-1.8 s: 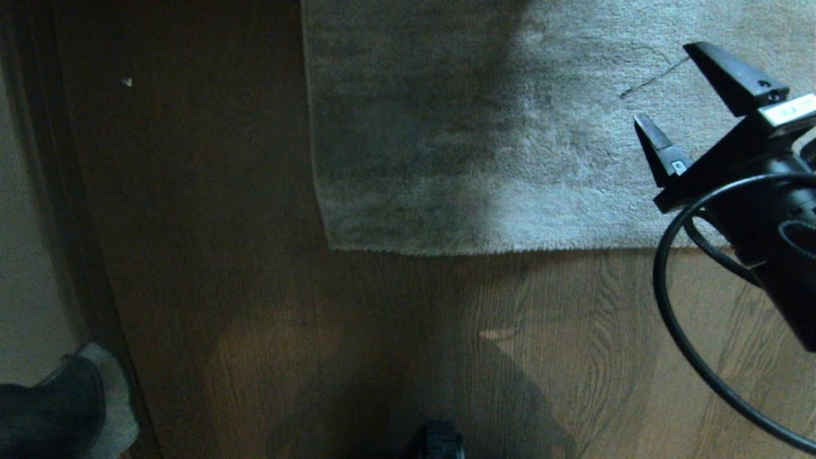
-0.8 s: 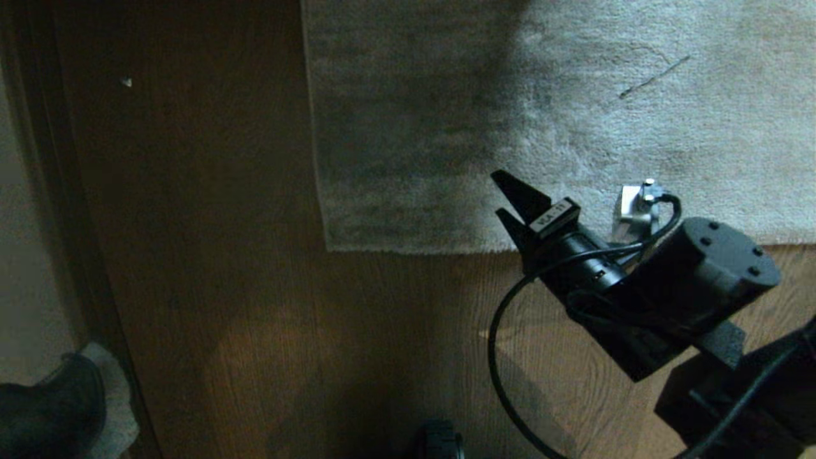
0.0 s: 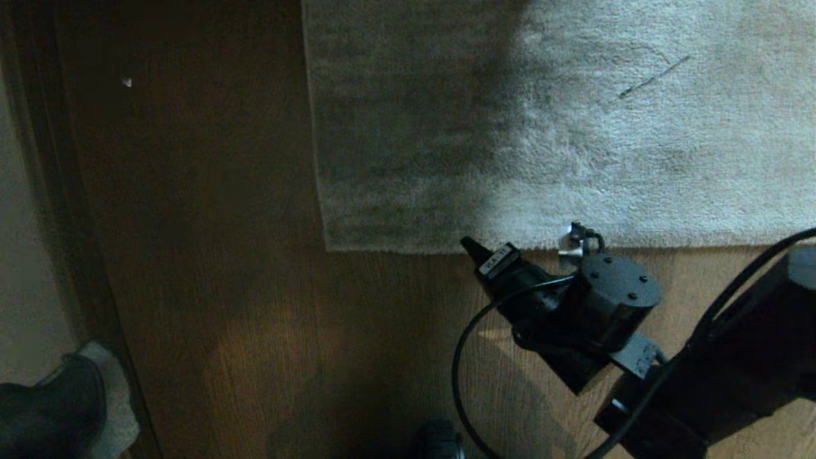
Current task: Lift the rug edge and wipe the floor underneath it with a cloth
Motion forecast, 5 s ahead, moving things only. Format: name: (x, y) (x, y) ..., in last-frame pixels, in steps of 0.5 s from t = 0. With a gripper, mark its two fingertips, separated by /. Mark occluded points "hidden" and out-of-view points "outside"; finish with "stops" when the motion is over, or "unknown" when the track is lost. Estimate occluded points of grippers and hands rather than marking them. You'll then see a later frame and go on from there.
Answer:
robot's right gripper: (449, 241)/(449, 242) (444, 241)/(445, 241) (449, 243)/(450, 244) (454, 234)/(454, 235) (484, 197)/(485, 197) (552, 240)/(553, 240) (652, 264)/(654, 265) (769, 261)/(771, 261) (813, 277)/(815, 278) outside outside

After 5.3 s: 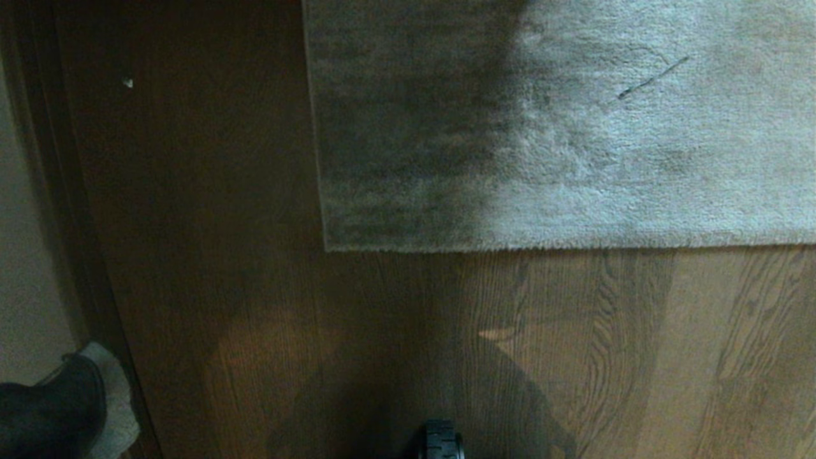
grey cleaning cloth: (66, 411) (66, 411) (66, 411) (66, 411) (66, 411) (69, 403) (78, 371) (134, 305) (185, 262) (214, 252) (227, 256)
robot's left gripper: outside outside outside outside outside outside (33, 451)/(42, 453) (126, 337)/(133, 337) (180, 289)/(186, 289) (213, 286)/(219, 286) (223, 291)/(228, 291)

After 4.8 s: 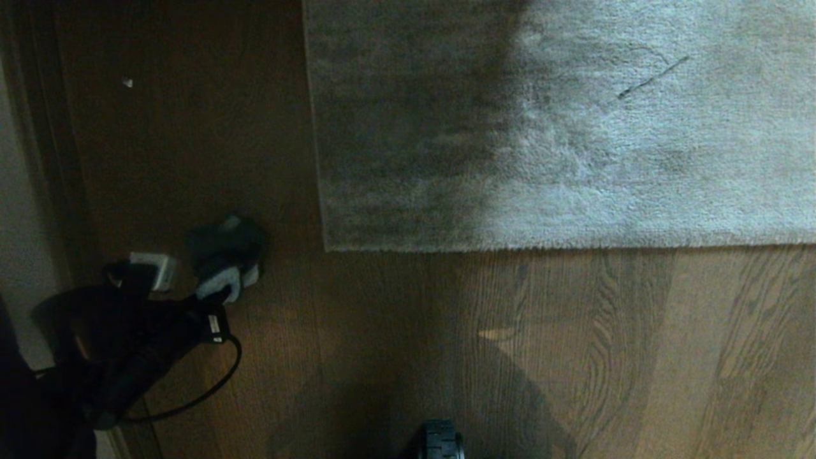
robot's left gripper: (220, 290)/(226, 290) (220, 291)/(234, 291) (204, 289)/(248, 289) (171, 298)/(233, 299) (108, 292)/(190, 293) (15, 377)/(79, 382) outside outside stops

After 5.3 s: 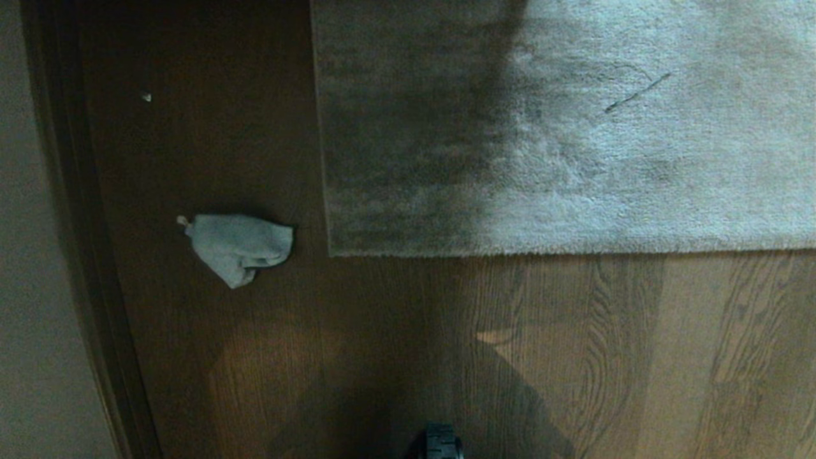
grey cleaning cloth: (237, 245) (251, 258) (265, 271) (277, 284) (286, 298) (294, 314) (300, 329) (304, 346) (307, 363) (309, 380) (311, 398)

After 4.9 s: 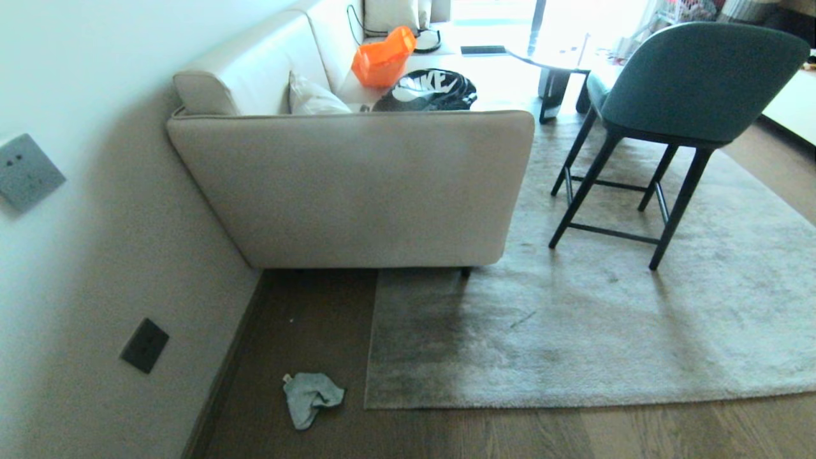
grey cleaning cloth: (311, 397) (311, 409) (311, 413) (311, 413) (314, 416) (318, 426) (323, 434) (328, 440) (333, 445) stops

